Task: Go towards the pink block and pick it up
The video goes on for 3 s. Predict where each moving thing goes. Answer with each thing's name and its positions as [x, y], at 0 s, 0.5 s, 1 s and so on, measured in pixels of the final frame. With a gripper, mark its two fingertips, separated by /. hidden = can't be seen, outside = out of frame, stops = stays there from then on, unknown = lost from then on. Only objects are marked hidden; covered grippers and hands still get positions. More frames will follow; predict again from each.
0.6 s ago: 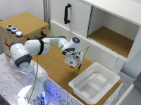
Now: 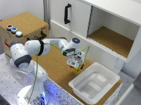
gripper: [76, 62]/[72, 61] [77, 63]/[69, 61] [75, 62]/[66, 61] [73, 63]/[65, 63] [74, 62]/[66, 63] [74, 62]/[68, 62] [73, 62]/[70, 62]

